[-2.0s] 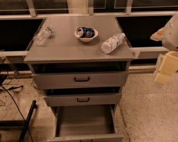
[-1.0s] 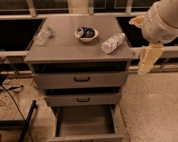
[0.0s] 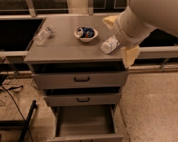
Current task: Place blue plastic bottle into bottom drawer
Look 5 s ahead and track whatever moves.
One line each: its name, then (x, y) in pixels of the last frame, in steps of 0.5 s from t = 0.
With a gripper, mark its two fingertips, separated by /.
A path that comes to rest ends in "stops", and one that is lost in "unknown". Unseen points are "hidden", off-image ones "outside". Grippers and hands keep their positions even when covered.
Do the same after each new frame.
robot gripper with yellow fingers: (102, 20)/(126, 67) (96, 16)/(123, 62) (84, 15)/(118, 54) (80, 16)/(116, 48) (79, 17)/(113, 47) (82, 17)/(115, 44) (86, 17)/(116, 38) (92, 19)/(119, 40) (91, 16)/(117, 38) (92, 20)/(119, 39) (94, 23)/(122, 41)

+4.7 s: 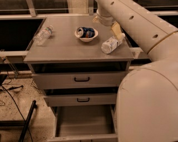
robot gripper with yellow fingers: (93, 21)/(120, 40) (95, 24)/(122, 42) (96, 26)/(124, 43) (97, 28)/(125, 45) (98, 30)/(125, 46) (98, 34)/(126, 48) (99, 37)/(125, 49) (102, 39)/(120, 49) (104, 40)/(116, 48) stops

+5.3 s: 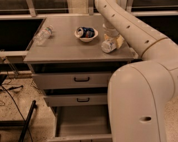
plastic bottle with blue and white label: (113, 43) (118, 43) (125, 44) (128, 45) (129, 46) (131, 49) (138, 55) (146, 67) (147, 79) stops
robot gripper with yellow fingers: (106, 40)/(118, 49) (111, 39)/(123, 49) (117, 39)/(130, 50) (119, 42)/(132, 52) (118, 44)/(132, 53) (120, 47)/(134, 56) (126, 53)/(143, 61) (135, 64)/(152, 72) (136, 75)/(150, 83) (135, 76)/(149, 83) (135, 77)/(149, 83)

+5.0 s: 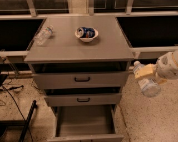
plastic bottle with blue and white label: (146, 80) (136, 95) (129, 105) (127, 107) (122, 110) (120, 110) (119, 112) (119, 113) (117, 115) (113, 119) (109, 121)
robot gripper with yellow fingers: (135, 77)/(149, 83) (127, 93)/(138, 99) (121, 105)/(129, 109) (120, 106)/(127, 111) (115, 110)/(122, 113) (113, 111)/(120, 114) (113, 112)/(119, 115) (112, 113)/(119, 116) (111, 116)/(117, 118) (107, 120)/(113, 122) (103, 122)/(109, 124)

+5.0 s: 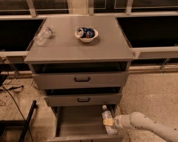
plastic bottle with blue and white label: (109, 121) (106, 122) (105, 123) (103, 123) (102, 122) (100, 121) (97, 120) (96, 121) (95, 122) (94, 123) (92, 122)
robot gripper with yellow fingers: (103, 122)/(109, 124) (101, 123)/(106, 125) (99, 125)/(105, 126) (98, 124)/(103, 126) (97, 124)/(102, 125) (95, 123)/(100, 124) (93, 122)/(98, 123) (91, 123)/(96, 124) (90, 124)/(95, 125) (89, 125)/(94, 125) (88, 125)/(93, 125)

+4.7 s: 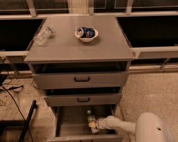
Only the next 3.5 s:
robot gripper with yellow fingers: (89, 125)/(93, 125) (88, 124)/(93, 124) (87, 124)/(92, 124) (87, 124)/(92, 124) (87, 124)/(92, 124) (86, 125)/(92, 124) stops

